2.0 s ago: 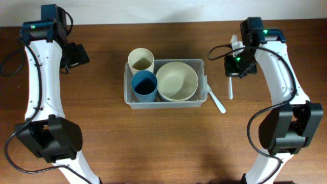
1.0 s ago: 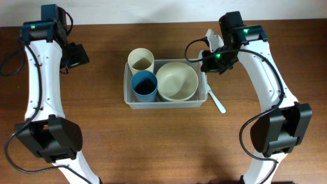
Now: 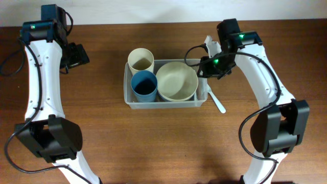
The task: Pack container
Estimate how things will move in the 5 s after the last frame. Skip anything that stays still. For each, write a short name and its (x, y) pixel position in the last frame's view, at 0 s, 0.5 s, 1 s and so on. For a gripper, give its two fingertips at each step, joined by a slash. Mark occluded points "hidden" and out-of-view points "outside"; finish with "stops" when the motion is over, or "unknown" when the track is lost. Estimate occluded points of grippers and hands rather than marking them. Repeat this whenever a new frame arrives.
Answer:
white plastic fork: (214, 97) (214, 97) (214, 97) (214, 97) (216, 96) (226, 88) (224, 88) (225, 84) (225, 79) (225, 73) (207, 74)
robot's right gripper: (198, 76)/(205, 76) (226, 75)/(239, 74) (226, 93)/(240, 93) (218, 105)/(233, 105) (219, 106)/(232, 105) (224, 104)/(228, 104) (223, 103)/(225, 103) (222, 102)/(224, 102) (225, 94)/(226, 94) (225, 89)/(226, 89) (209, 91)/(210, 91)

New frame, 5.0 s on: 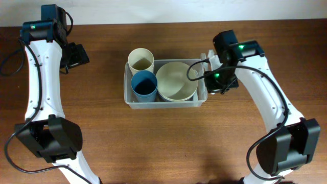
white plastic fork: (207, 74) (203, 76) (200, 78) (198, 82) stops
robot's right gripper: (209, 91)/(210, 91) (203, 92)/(204, 92) (198, 93)/(206, 93) (198, 95)/(208, 95) (214, 77)/(244, 76) (237, 72)/(268, 74) (261, 74)/(294, 74) (266, 65)/(306, 60) (229, 109)/(260, 101) (225, 114)/(253, 108) (224, 115)/(252, 109)

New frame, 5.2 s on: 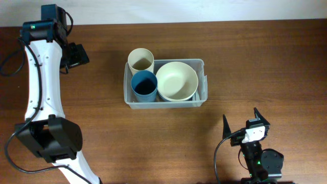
robot's left gripper: (52, 72)/(79, 61) (52, 72)/(79, 61) (53, 66)/(80, 54) (41, 25)/(78, 14) (68, 71)/(100, 68) (84, 102)/(111, 103) (89, 114)/(115, 114) (88, 115)/(116, 116) stops

